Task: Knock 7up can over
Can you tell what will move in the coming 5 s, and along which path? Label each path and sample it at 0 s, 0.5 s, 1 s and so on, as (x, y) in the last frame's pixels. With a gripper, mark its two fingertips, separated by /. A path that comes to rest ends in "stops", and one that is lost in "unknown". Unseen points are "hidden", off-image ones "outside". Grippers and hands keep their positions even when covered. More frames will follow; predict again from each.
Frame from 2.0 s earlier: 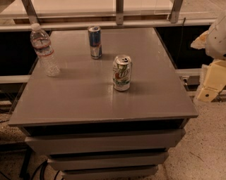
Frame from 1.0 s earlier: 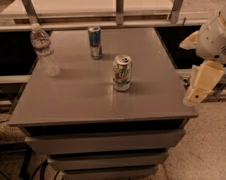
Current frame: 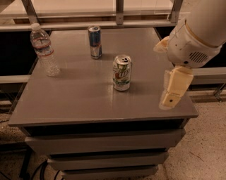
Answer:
robot gripper: (154, 50)/(165, 107) (144, 52)/(155, 109) (136, 56)/(148, 113) (131, 62)/(142, 117) (129, 67)/(141, 122) (128, 70)/(141, 126) (126, 69)/(141, 128) (122, 69)/(139, 130) (107, 71)/(127, 134) (108, 72)/(128, 134) (112, 74)/(130, 134)

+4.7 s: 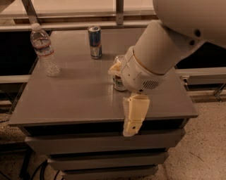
white and green 7up can: (122, 73) (122, 73) (122, 73) (122, 72) (122, 67) (121, 64) (120, 60) (120, 59) (121, 58) stops
robot gripper: (109, 72)/(128, 135) (113, 75)/(131, 133) (117, 77)/(134, 131) (121, 77)/(137, 128) (123, 76)/(138, 123) (124, 72)/(139, 116) (125, 67)/(140, 109) (126, 63)/(141, 105) (128, 60)/(142, 102) (130, 57)/(143, 98) (129, 53)/(142, 93)

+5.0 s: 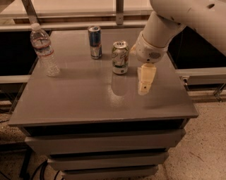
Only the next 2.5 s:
white and green 7up can: (120, 57) (117, 57) (114, 57) (105, 58) (94, 58) (91, 58)
robot gripper: (129, 53)/(142, 93) (123, 50)/(138, 90) (117, 46)/(133, 88) (110, 43)/(128, 85) (104, 44)/(123, 85) (100, 46)/(119, 84)

